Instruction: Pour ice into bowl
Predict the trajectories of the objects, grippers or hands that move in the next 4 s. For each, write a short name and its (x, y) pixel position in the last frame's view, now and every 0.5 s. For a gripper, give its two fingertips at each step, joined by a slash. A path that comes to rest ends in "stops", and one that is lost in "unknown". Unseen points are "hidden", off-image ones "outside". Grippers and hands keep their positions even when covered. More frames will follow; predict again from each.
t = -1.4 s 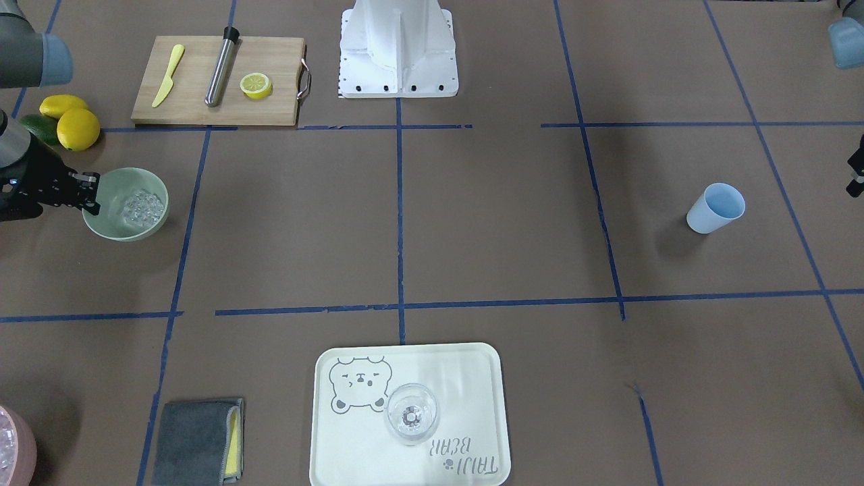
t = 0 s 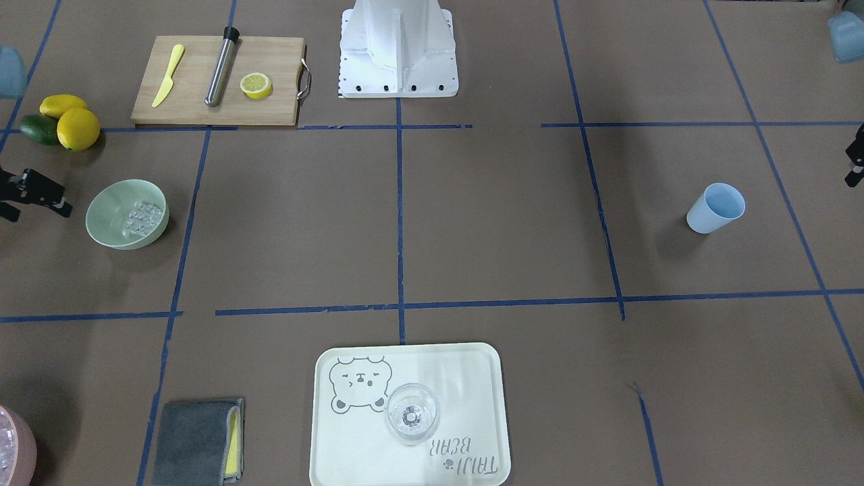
robot's left gripper: outside/(852, 188) outside outside outside outside outside outside outside outside
robot's right gripper: (69, 214)/(23, 218) outside outside outside outside outside outside outside outside

